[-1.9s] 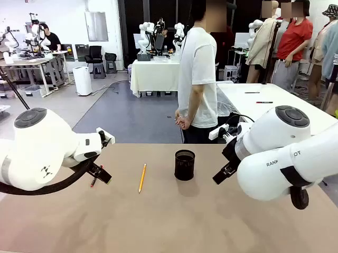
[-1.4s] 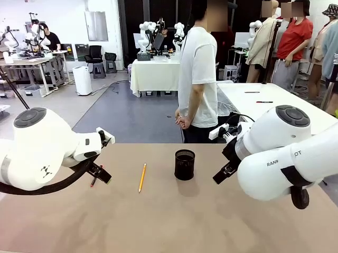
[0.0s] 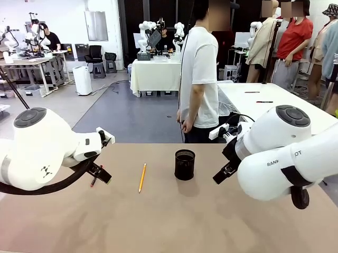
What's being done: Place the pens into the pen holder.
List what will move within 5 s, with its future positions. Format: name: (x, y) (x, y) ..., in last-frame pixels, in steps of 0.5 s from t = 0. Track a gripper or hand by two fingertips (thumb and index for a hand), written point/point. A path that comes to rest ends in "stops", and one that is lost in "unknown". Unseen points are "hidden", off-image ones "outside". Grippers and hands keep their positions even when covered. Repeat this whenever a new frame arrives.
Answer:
hand on the left: (182, 128)/(184, 131) (195, 132)/(192, 133) (206, 134)/(202, 135) (213, 135)/(209, 136) (215, 135)/(211, 136) (217, 134)/(213, 136) (218, 134)/(215, 136) (219, 133)/(215, 135) (220, 132)/(216, 134) (222, 134)/(218, 136) (218, 137)/(214, 138)
hand on the right: (179, 120)/(178, 123) outside outside outside outside outside outside outside outside outside (241, 83)/(243, 84)
robot's left gripper: (108, 182)/(91, 171) (112, 184)/(96, 174) (114, 164)/(102, 158) (102, 142)/(96, 133) (86, 127)/(78, 116) (79, 112)/(68, 102) (73, 98)/(61, 88) (70, 98)/(57, 89) (71, 97)/(58, 88) (71, 97)/(58, 88) (72, 105)/(57, 96)
robot's right gripper: (232, 169)/(215, 181) (225, 172)/(208, 183) (225, 153)/(210, 161) (240, 136)/(231, 142) (264, 110)/(255, 118) (282, 93)/(274, 102) (302, 86)/(294, 94) (311, 87)/(303, 95) stops

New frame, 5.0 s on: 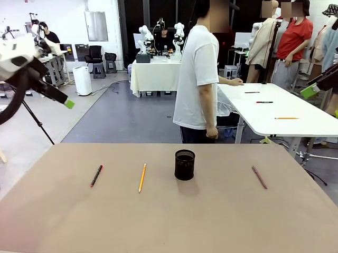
maroon pen: (252, 92) (252, 92) (251, 91) (243, 87) (238, 87) (242, 89) (240, 92) (239, 93) (240, 92) (237, 90) (234, 90)
black marker with red ends: (265, 102) (265, 102) (265, 102) (265, 102) (265, 102) (265, 102) (264, 100) (263, 95) (253, 88) (237, 89) (236, 91)
hand on the left: (218, 137)/(214, 138) (214, 138)/(210, 139) (215, 138)/(212, 139) (238, 105)/(236, 109) (240, 87)/(241, 90) (245, 89)/(246, 91) (243, 92)/(244, 94) (242, 93)/(243, 95) (245, 92)/(247, 94) (240, 89)/(242, 91) (238, 89)/(239, 92)
hand on the right: (241, 83)/(243, 84) (247, 92)/(251, 92) (247, 92)/(250, 91) (239, 89)/(241, 90) (236, 86)/(238, 88) (238, 86)/(241, 89) (253, 93)/(256, 93) (257, 93)/(260, 93) (250, 89)/(252, 90) (235, 87)/(238, 90) (232, 88)/(234, 90)
robot's left gripper: (72, 105)/(57, 96) (82, 133)/(62, 126) (92, 140)/(73, 134) (93, 140)/(73, 134) (99, 147)/(81, 142) (97, 158)/(78, 156) (100, 164)/(80, 163) (101, 165)/(81, 164) (106, 168)/(87, 166) (106, 170)/(89, 168) (102, 171)/(94, 170)

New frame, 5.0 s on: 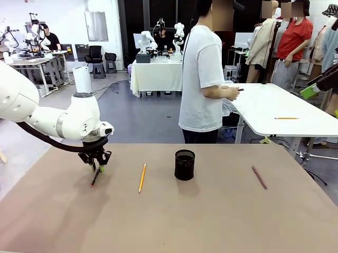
black marker with red ends: (96, 176) (94, 177) (106, 160) (118, 144) (121, 123) (122, 121) (138, 113) (145, 109) (139, 106) (123, 104) (112, 104)
maroon pen: (234, 90) hidden hidden (230, 87) (224, 86) (224, 87) (225, 86) (222, 87) (215, 91) (205, 98) (189, 114)
black marker with red ends: (236, 91) hidden hidden (230, 87) (225, 87) (225, 87) (228, 84) (223, 86) (215, 91) (209, 99) (216, 106)
yellow pencil: (287, 118) (287, 118) (264, 103) (242, 89) (227, 86) (224, 86) (224, 85) (220, 86) (215, 89) (209, 96) (215, 104)
hand on the left: (238, 89)/(239, 92) (276, 109)/(278, 109) (260, 99)/(261, 100) (244, 89)/(245, 91) (231, 86)/(232, 89) (228, 85)/(229, 87) (228, 85)/(230, 87) (226, 85)/(228, 87) (218, 88)/(220, 90) (208, 95)/(210, 98) (185, 104)/(186, 109)
hand on the right: (232, 88)/(234, 90) outside outside (229, 86)/(231, 88) (225, 84)/(227, 86) (224, 84)/(227, 86) (223, 85)/(226, 87) (220, 86)/(223, 88) (214, 89)/(217, 92) (210, 99)/(212, 102) (213, 105)/(214, 109)
robot's left gripper: (102, 171)/(94, 170) (99, 172)/(96, 172) (111, 168)/(109, 169) (124, 138)/(123, 138) (125, 109)/(124, 109) (125, 112)/(124, 112) (140, 104)/(140, 103) (148, 101)/(147, 99) (144, 98)/(143, 97) (124, 96)/(123, 94) (114, 95)/(114, 94)

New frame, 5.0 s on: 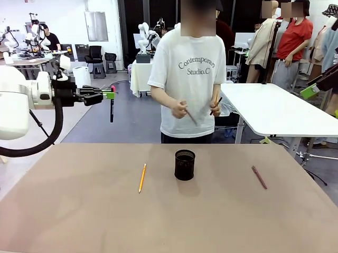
maroon pen: (189, 114) (182, 154) (182, 158) stops
black marker with red ends: (216, 106) (225, 111) (220, 112) (201, 106) (193, 119) (180, 153) (182, 161) stops
yellow pencil: (215, 104) (226, 109) (222, 108) (204, 105) (211, 113) (215, 116) (214, 117) (201, 116) (187, 125) (178, 157) (179, 158)
hand on the left: (185, 104)/(186, 109) (183, 145)/(181, 148) (172, 132)/(185, 132) (200, 103)/(201, 107) (194, 113)/(195, 117) (183, 146)/(183, 150) (184, 114)/(190, 116) (200, 113)/(198, 118) (186, 119)/(188, 125) (178, 146)/(177, 151) (182, 132)/(180, 136)
hand on the right: (213, 105)/(214, 109) (224, 110)/(222, 113) (220, 110)/(217, 114) (205, 107)/(203, 112) (210, 110)/(209, 117) (213, 114)/(211, 121) (212, 115)/(209, 120) (204, 111)/(202, 118) (214, 119)/(207, 125) (219, 126)/(214, 131) (228, 134)/(229, 138)

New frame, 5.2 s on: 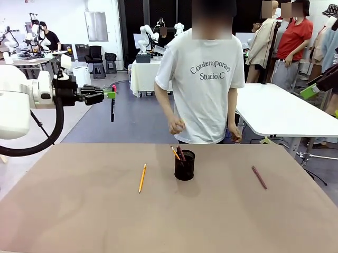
black marker with red ends: (113, 103) (141, 106) (169, 109) (180, 116) (182, 121) (188, 133) (189, 148) (187, 161) (185, 167) stops
hand on the left: (183, 126)/(181, 130) (169, 140)/(166, 142) outside outside outside outside outside outside outside outside outside
robot's left gripper: (116, 95)/(115, 94) (142, 98)/(141, 96) (172, 102)/(172, 100) (182, 108)/(182, 107) (183, 111)/(183, 109) (192, 127)/(191, 126) (192, 135)/(191, 133) (192, 135)/(189, 129) (186, 131)/(181, 120) stops

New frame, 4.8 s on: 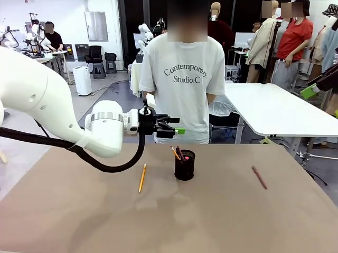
robot's left gripper: (185, 132)/(180, 120) (178, 129)/(172, 117) (164, 132)/(155, 122) (145, 147)/(132, 139) (144, 163)/(131, 154) (143, 159)/(130, 150) (143, 163)/(129, 155) (145, 166)/(127, 160) (151, 164)/(132, 161) (151, 166)/(133, 163) (151, 167)/(132, 165)

